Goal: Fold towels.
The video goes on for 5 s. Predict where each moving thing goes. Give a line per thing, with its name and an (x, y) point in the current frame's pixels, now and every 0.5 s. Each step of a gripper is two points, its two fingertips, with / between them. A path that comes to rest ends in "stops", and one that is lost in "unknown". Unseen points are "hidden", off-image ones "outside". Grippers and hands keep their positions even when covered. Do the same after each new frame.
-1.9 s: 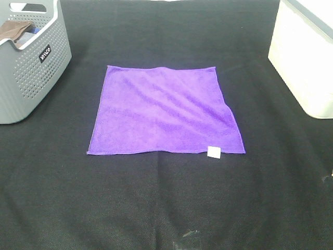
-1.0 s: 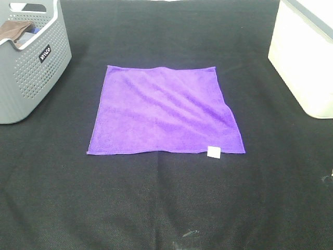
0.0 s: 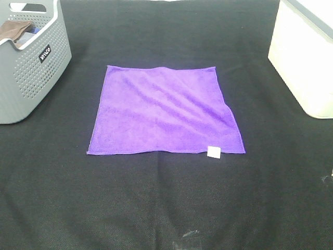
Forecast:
left gripper: outside outside outside outside outside outside outside (54, 130)/(95, 122) (66, 135)/(106, 129) (80, 140)/(119, 137) (91, 143)/(128, 142)
right gripper: outside outside outside outside outside (291, 102)/(298, 106) (265, 107)/(286, 114) (236, 113)/(273, 124) (226, 120)/(263, 130) (218, 127)/(253, 136) (211, 133)/(244, 140)

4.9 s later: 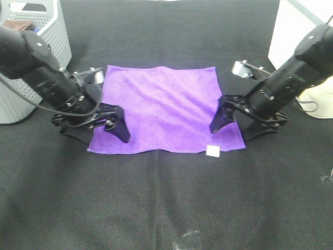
purple towel: (164, 111) (165, 111) (166, 110) (166, 108) (165, 98) (164, 89) (163, 81) (162, 79) (161, 82) stops
left gripper: (89, 143)/(127, 142) (102, 141)/(131, 141) (116, 145)/(122, 146) (114, 142)/(119, 143) (114, 111)/(120, 111) (116, 94)/(121, 94) (118, 77)/(122, 77) (118, 68)/(123, 68) (106, 68)/(125, 70) (96, 80)/(124, 79) (105, 89)/(127, 86)
right gripper: (212, 132)/(246, 140) (210, 136)/(234, 138) (218, 139)/(224, 139) (219, 126)/(224, 126) (215, 99)/(220, 99) (212, 83)/(218, 83) (210, 67)/(215, 67) (208, 60)/(214, 58) (209, 67)/(226, 64) (211, 74)/(235, 72) (211, 77)/(235, 77)

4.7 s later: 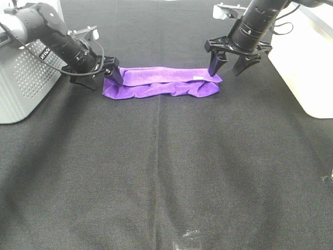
purple towel: (161, 82) (165, 82) (167, 83) (164, 84) (167, 83) (171, 82) (177, 82) (180, 82) stops
left gripper: (95, 89)/(122, 85) (115, 89)/(131, 87) (130, 89)/(136, 89) (127, 86)/(132, 85) (150, 73)/(155, 70) (178, 64)/(182, 59) (207, 55)/(209, 49) (226, 51)/(227, 44) (227, 55)/(224, 46) (215, 55)/(215, 47) (158, 42)/(174, 41)
right gripper: (211, 76)/(235, 75) (210, 79)/(234, 78) (209, 79)/(233, 80) (211, 68)/(236, 69) (215, 55)/(241, 54) outside outside outside outside outside outside

